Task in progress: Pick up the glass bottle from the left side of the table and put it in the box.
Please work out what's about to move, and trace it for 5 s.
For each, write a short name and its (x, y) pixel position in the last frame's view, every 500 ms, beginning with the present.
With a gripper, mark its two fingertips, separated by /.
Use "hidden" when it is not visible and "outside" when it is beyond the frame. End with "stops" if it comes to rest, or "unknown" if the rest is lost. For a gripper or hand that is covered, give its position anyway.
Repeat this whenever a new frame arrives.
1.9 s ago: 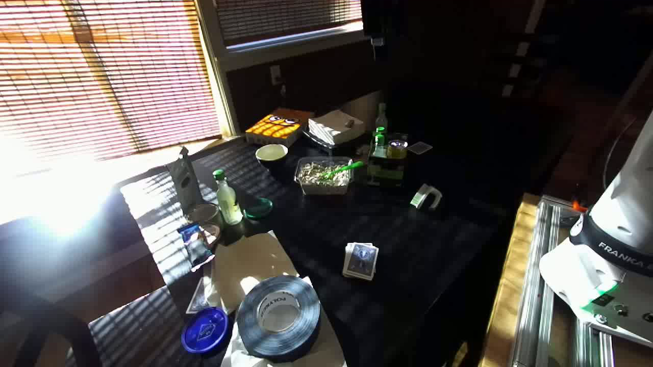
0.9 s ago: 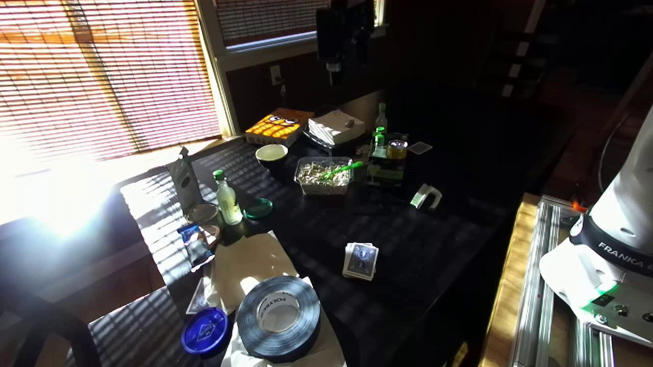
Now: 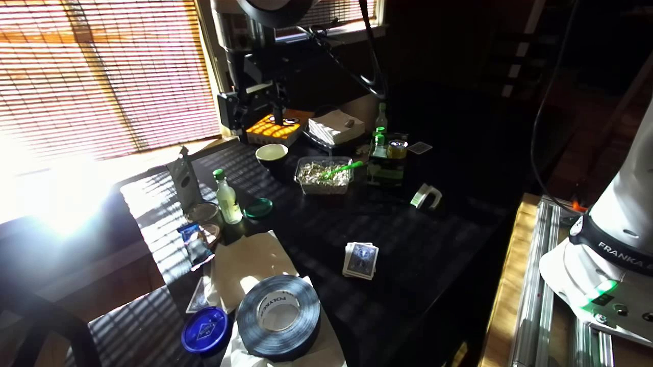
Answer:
glass bottle with green cap: (227, 199) (227, 199) (227, 199) (227, 199) (227, 199) (227, 199) (227, 199) (227, 199) (227, 199) (222, 187) (215, 167)
gripper: (278, 124)/(246, 141) (277, 124)/(245, 141) (252, 142)/(221, 158) (233, 162)/(204, 180) (237, 166)/(207, 182) (235, 175)/(206, 186) (233, 175)/(209, 185) (226, 177)/(214, 181) (231, 175)/(212, 184) (229, 178)/(219, 182) (218, 155)/(208, 159)

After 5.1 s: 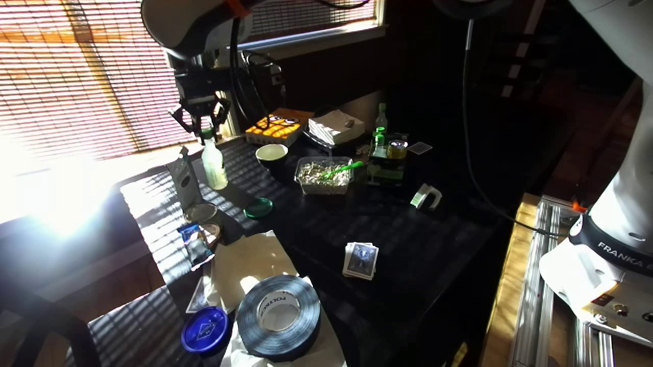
glass bottle with green cap: (213, 162) (226, 137) (240, 113) (255, 89) (297, 86) (320, 86) (337, 88) (364, 88) (385, 87) (392, 92) (401, 101)
gripper: (216, 140)/(205, 143) (225, 110)/(214, 113) (231, 110)/(220, 113) (260, 65)/(250, 66) (304, 62)/(294, 62) (334, 64)/(324, 64) (338, 68)/(328, 67) (373, 65)/(363, 65) (396, 66)/(386, 66) (397, 68)/(388, 69) (409, 79)/(400, 80)

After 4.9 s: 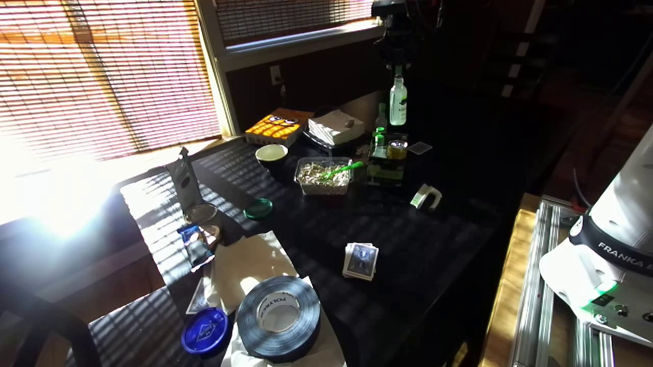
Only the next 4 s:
glass bottle with green cap: (398, 98) (407, 110) (405, 116) (403, 119) (401, 125) (400, 131) (399, 137) (397, 145) (394, 154)
gripper: (405, 76)/(395, 77) (415, 88)/(405, 89) (413, 96)/(403, 96) (411, 99)/(402, 99) (410, 104)/(400, 103) (408, 106)/(399, 105) (408, 116)/(399, 115) (405, 128)/(396, 127) (402, 139)/(393, 138)

